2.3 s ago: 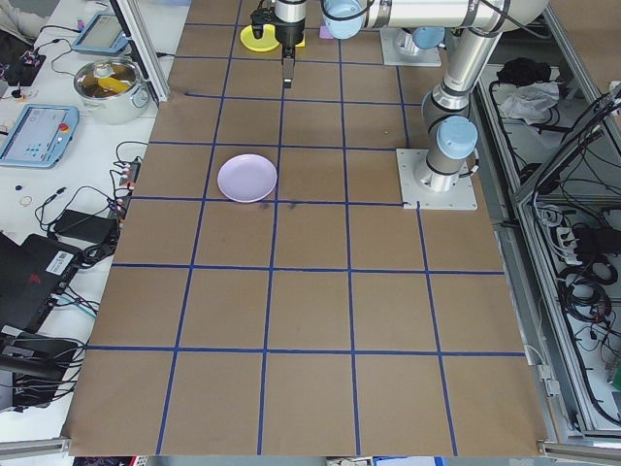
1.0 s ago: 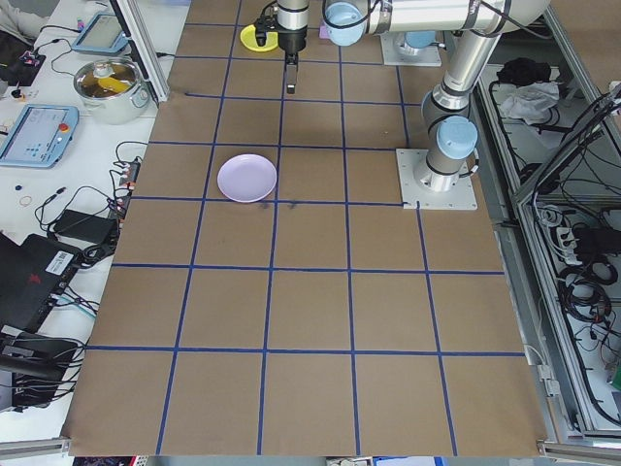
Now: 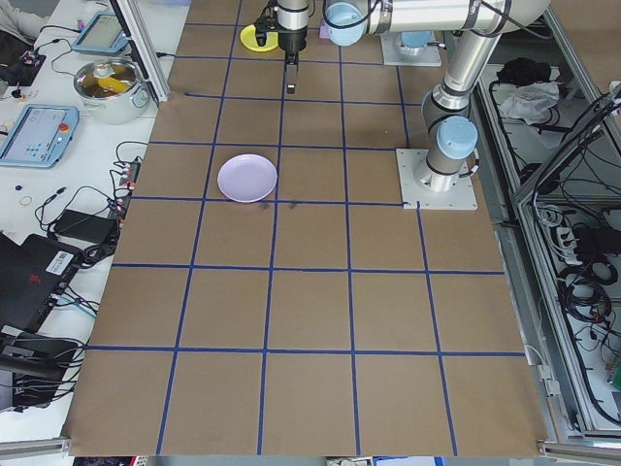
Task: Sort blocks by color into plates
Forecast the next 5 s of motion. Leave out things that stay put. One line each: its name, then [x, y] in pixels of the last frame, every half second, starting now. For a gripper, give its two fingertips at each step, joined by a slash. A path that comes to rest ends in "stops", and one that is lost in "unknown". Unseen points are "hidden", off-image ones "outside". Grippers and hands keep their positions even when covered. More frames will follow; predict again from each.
purple block: [327, 30] [327, 30] [327, 30] [327, 30] [327, 30] [327, 30] [326, 32] [322, 37] [318, 45] [312, 73] [307, 100]
right gripper: [282, 19]/[282, 14] [274, 21]/[274, 15] [265, 23]/[265, 17] outside outside outside [319, 30]/[319, 23] [319, 37]/[319, 31] [318, 48]/[317, 41] [312, 73]/[311, 66] [305, 99]/[305, 92]

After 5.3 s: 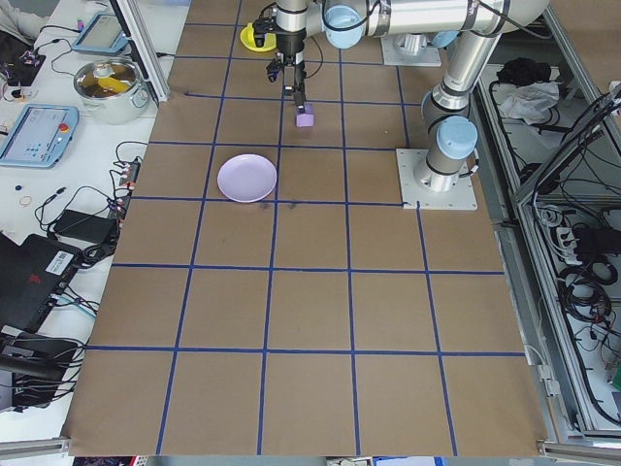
purple block: [305, 116] [305, 116] [305, 116] [305, 116] [305, 116] [305, 116] [305, 116] [300, 114] [293, 112] [273, 132] [251, 160]
left gripper: [288, 96]/[289, 87] [290, 93]/[290, 85] [294, 97]/[294, 88] [299, 105]/[299, 96] [301, 112]/[301, 103] [301, 116]/[300, 108] [300, 121]/[300, 114] [295, 121]/[295, 113] [287, 117]/[287, 110] [267, 137]/[267, 130] [247, 161]/[247, 153]

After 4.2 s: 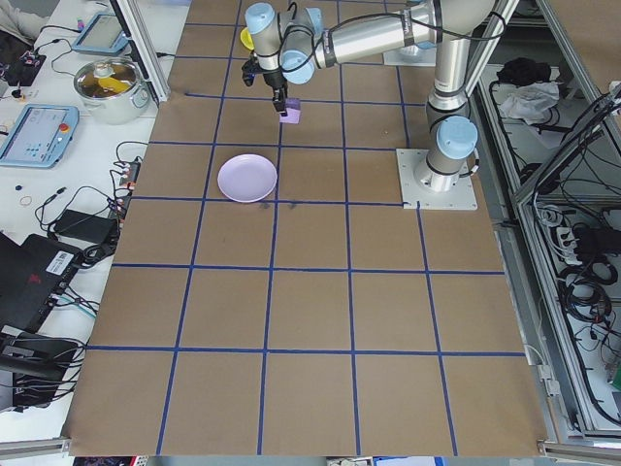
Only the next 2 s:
purple block: [290, 111] [264, 144] [250, 161] [245, 165] [241, 169]
left gripper: [284, 116]/[284, 109] [258, 148]/[258, 140] [250, 156]/[250, 148] [257, 144]/[258, 135] [265, 131]/[265, 122]

